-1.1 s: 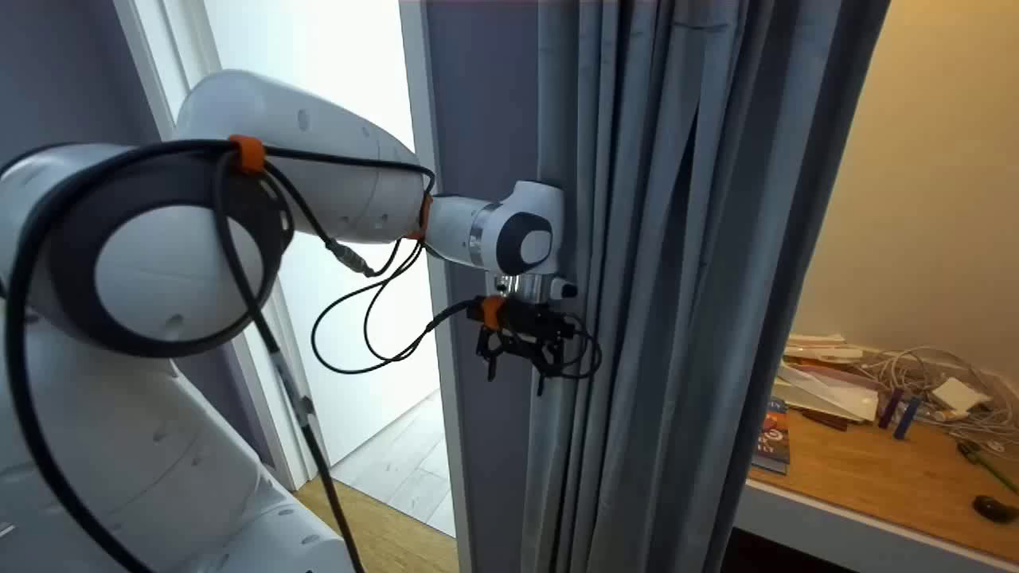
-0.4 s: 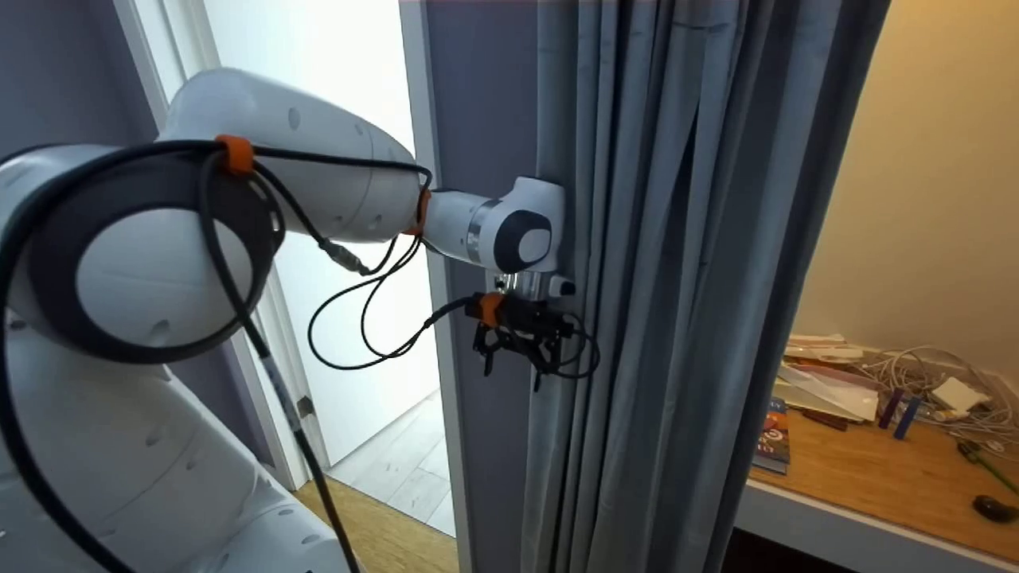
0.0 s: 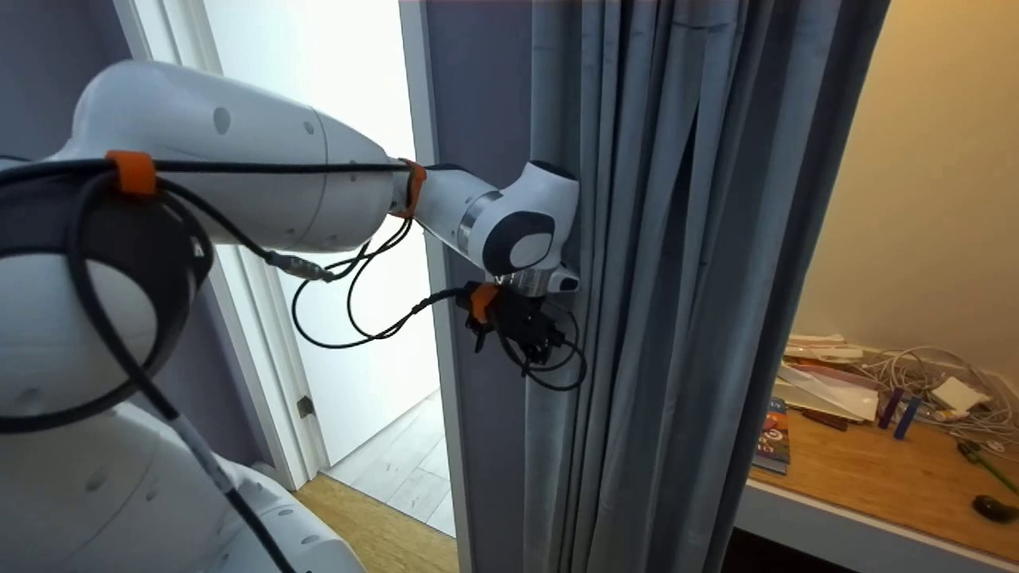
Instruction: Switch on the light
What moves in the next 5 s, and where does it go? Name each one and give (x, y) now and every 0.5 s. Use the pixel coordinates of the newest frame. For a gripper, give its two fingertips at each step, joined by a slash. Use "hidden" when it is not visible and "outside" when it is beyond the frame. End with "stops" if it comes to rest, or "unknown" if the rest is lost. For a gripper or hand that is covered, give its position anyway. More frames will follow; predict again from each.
black robot gripper: (478, 352)/(524, 376) (475, 325)/(517, 350) (481, 306)/(522, 324) (483, 294)/(525, 308) (480, 289)/(520, 303) (476, 285)/(518, 298) (478, 285)/(519, 299) (479, 286)/(521, 299) (482, 287)/(523, 300) (489, 292)/(530, 306) (486, 298)/(529, 315)

